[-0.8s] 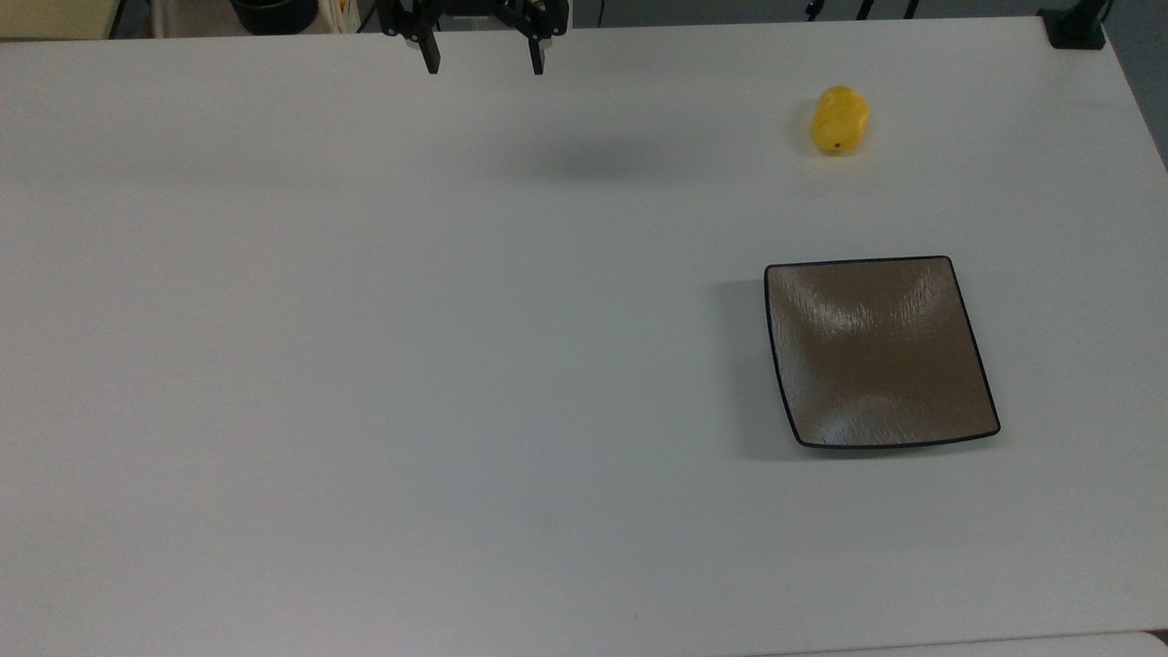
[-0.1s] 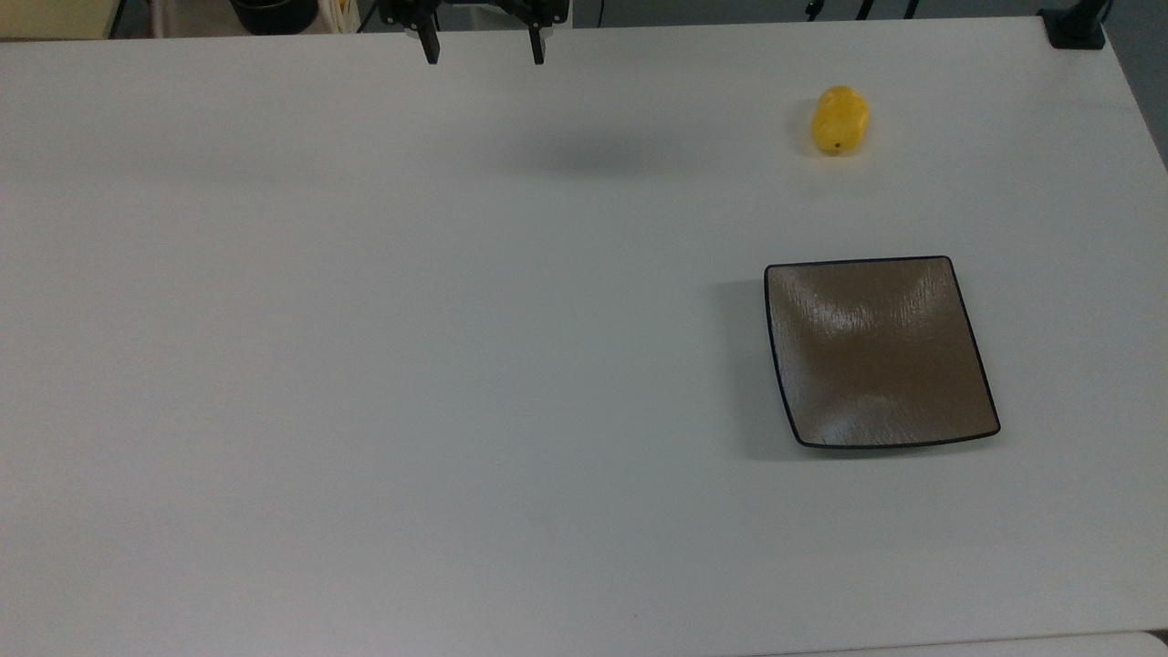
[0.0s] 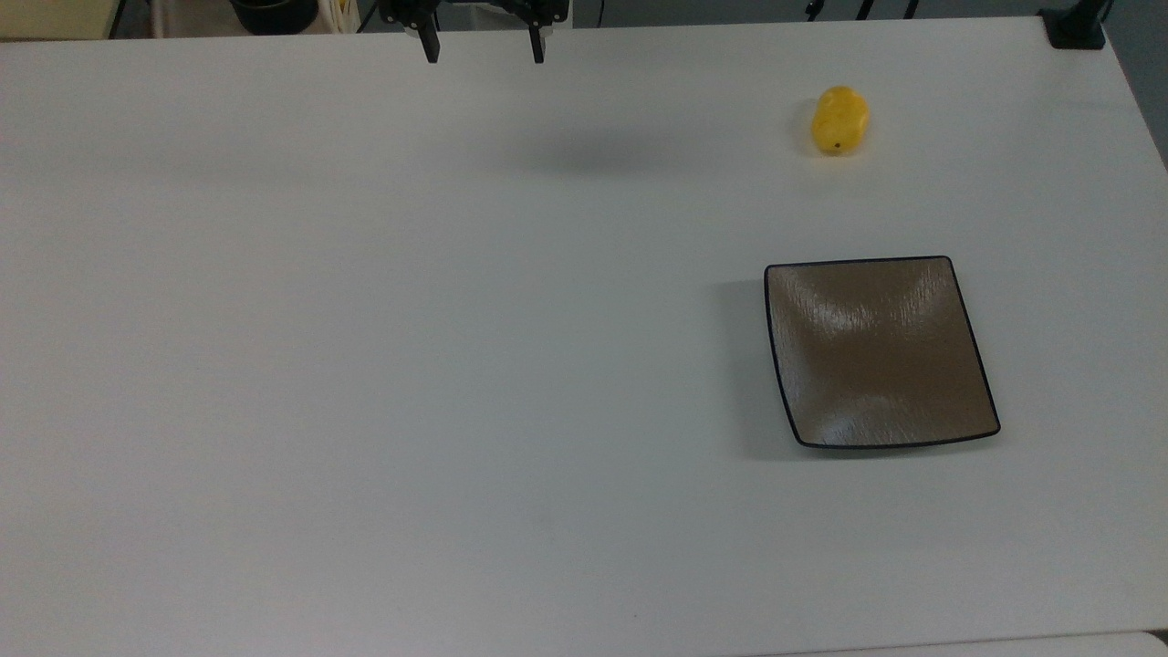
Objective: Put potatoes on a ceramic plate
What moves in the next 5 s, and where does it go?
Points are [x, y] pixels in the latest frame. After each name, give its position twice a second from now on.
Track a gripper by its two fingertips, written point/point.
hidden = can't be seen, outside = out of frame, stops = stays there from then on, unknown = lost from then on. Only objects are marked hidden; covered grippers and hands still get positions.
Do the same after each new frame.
yellow potato: [840, 120] [840, 120] [840, 120] [840, 120] [840, 120] [840, 120] [842, 120] [861, 127] [902, 158] [883, 243] [875, 320]
gripper: [442, 57]/[537, 58] [453, 58]/[547, 58] [573, 60]/[664, 46] [730, 58]/[815, 38] [802, 69]/[883, 67] [809, 109]/[882, 108] [817, 125]/[867, 125] [837, 128]/[890, 127] [875, 166]/[936, 161] [854, 264]/[918, 261] [830, 276]/[922, 272]

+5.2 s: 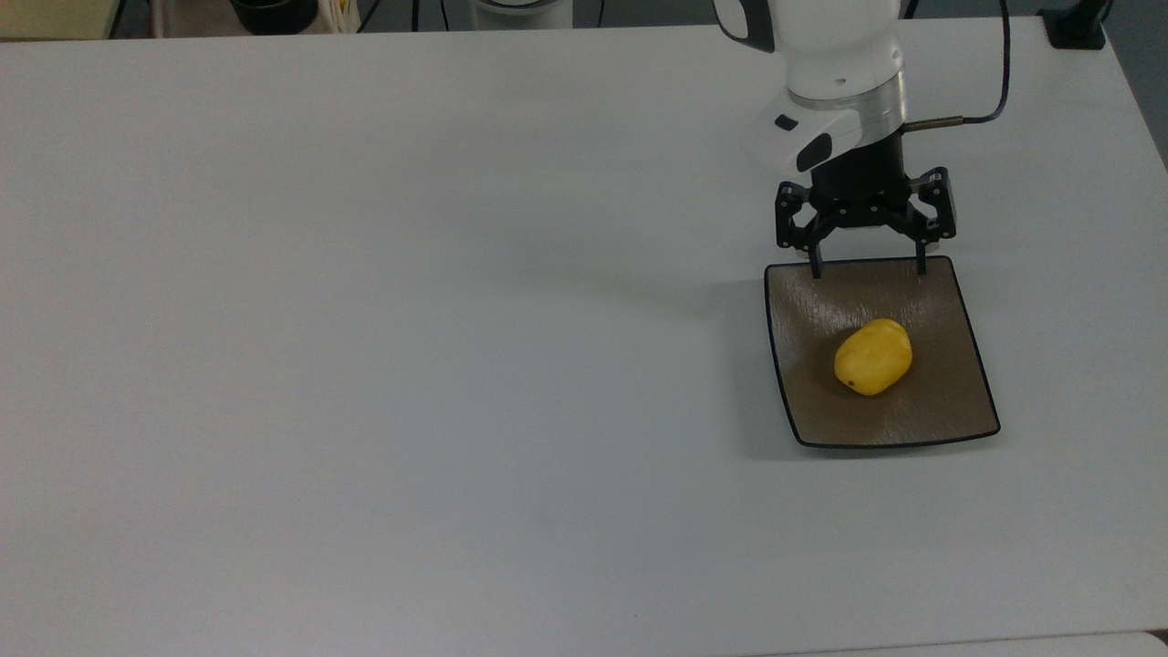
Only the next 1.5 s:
gripper: [826, 273]/[920, 269] [703, 195]/[790, 192] [566, 120]/[652, 124] [447, 61]/[537, 73]

